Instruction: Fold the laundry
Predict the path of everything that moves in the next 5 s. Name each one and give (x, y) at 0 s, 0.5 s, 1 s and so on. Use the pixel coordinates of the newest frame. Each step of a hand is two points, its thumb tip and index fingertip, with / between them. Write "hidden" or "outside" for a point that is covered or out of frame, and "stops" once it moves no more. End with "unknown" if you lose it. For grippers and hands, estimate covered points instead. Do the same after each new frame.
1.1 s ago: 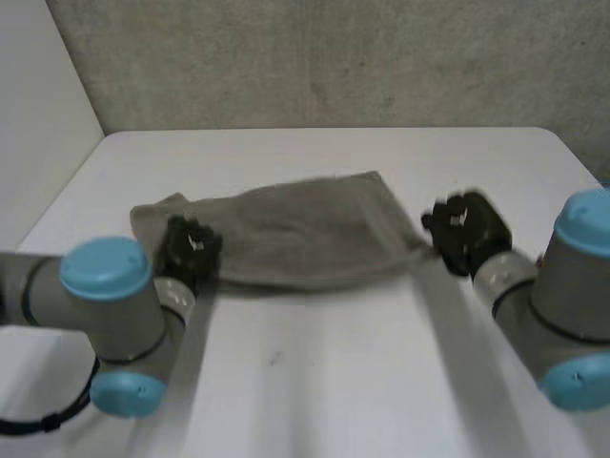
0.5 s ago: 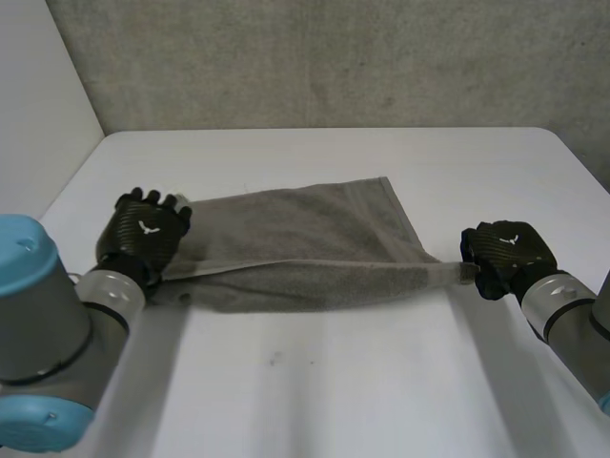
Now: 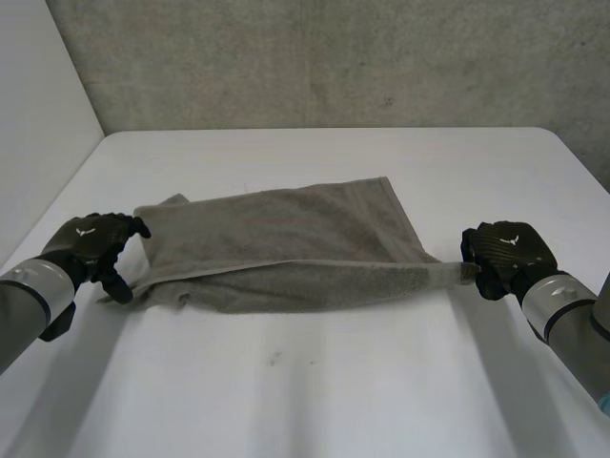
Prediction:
gray towel: (284, 248) (296, 257) (308, 266) (319, 275) (315, 60) (316, 210) (316, 226) (315, 230) (314, 237) (314, 275) (317, 260)
left robot hand: (125, 298)/(148, 235) (121, 259)/(143, 212) (117, 220)/(139, 189) (112, 181)/(134, 166) outside (171, 227)/(182, 205) (152, 267)/(168, 237) (130, 278)/(148, 249) (121, 278)/(142, 248) (102, 268)/(130, 236) (155, 217)/(172, 192)
right robot hand: (482, 284)/(467, 258) (500, 238)/(483, 212) (518, 191)/(498, 165) (537, 145)/(514, 119) outside (478, 234)/(462, 205) (502, 272)/(482, 245) (509, 274)/(490, 247) (518, 271)/(495, 242) (537, 264)/(507, 234) (487, 213)/(474, 188)

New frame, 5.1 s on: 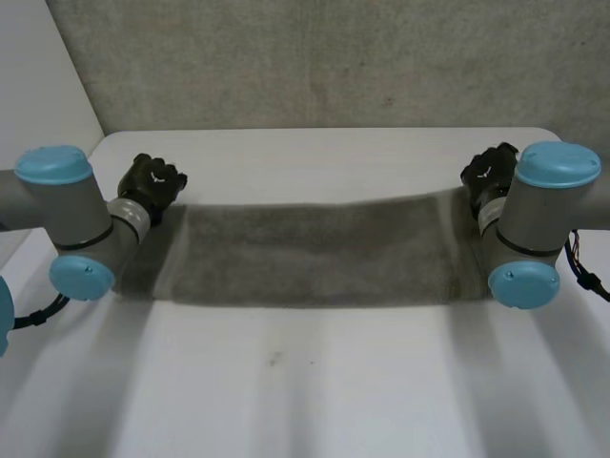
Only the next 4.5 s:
gray towel: (317, 255) (317, 262) (352, 267) (376, 271) (360, 273) (344, 274) (329, 276) (313, 279) (297, 281) (288, 282)
left robot hand: (169, 204)/(183, 181) (145, 235)/(172, 149) (154, 249)/(175, 162) (163, 262)/(181, 173) (174, 270)/(194, 181) (185, 278)/(208, 189) (198, 286)/(222, 197) (221, 297)/(240, 211) (244, 307)/(258, 225) (257, 313)/(269, 233)
right robot hand: (474, 200)/(465, 177) (501, 287)/(474, 212) (546, 278)/(528, 228) (571, 269)/(561, 239) (521, 266)/(510, 233) (471, 263)/(459, 226) (424, 265)/(410, 224) (388, 289)/(369, 234) (351, 312)/(329, 245) (330, 326)/(304, 252)

